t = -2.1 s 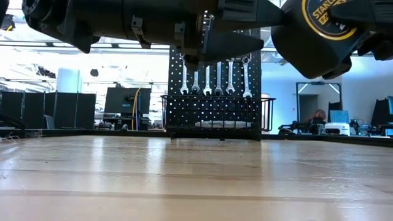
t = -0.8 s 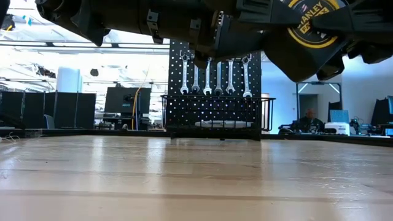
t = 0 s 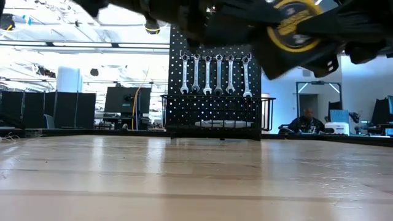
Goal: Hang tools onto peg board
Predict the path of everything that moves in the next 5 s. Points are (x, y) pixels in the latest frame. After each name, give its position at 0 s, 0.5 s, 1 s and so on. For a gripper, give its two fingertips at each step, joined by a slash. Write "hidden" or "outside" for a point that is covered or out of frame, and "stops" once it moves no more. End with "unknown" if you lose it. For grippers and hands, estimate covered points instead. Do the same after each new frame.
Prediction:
black and yellow tape measure: (292, 36) (223, 65) (203, 81) (198, 84) (194, 87) (195, 100) (194, 104) stops
robot's left gripper: (262, 34)/(278, 20) (209, 56)/(216, 51) (192, 76)/(195, 74) (188, 78)/(188, 76) (185, 83)/(185, 82) (187, 94)/(186, 94) (183, 87)/(183, 87) (166, 59)/(167, 57) (119, 40)/(118, 37) (108, 50)/(108, 50) (103, 62)/(103, 62)
robot's right gripper: (289, 42)/(272, 62) (298, 67)/(290, 80) (298, 68)/(290, 81) (297, 69)/(289, 80) (300, 66)/(291, 79) (299, 62)/(290, 77) (299, 63)/(290, 77) (314, 47)/(300, 65) (375, 39)/(351, 59) (312, 49)/(307, 53) (315, 40)/(310, 44)

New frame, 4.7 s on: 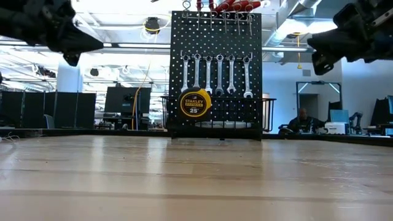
robot's left gripper: (102, 46)/(102, 46) (106, 57)/(106, 57) stops
robot's right gripper: (309, 44)/(305, 48) (320, 35)/(315, 39) (341, 27)/(333, 32) (327, 38)/(320, 42) (307, 66)/(304, 70) (317, 56)/(313, 61) (319, 51)/(314, 54) stops

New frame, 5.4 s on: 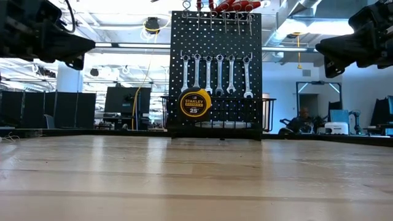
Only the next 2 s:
robot's left gripper: (94, 54)/(94, 54) (92, 52)/(92, 52) (77, 48)/(77, 48) (74, 50)/(74, 50) (74, 50)/(74, 50)

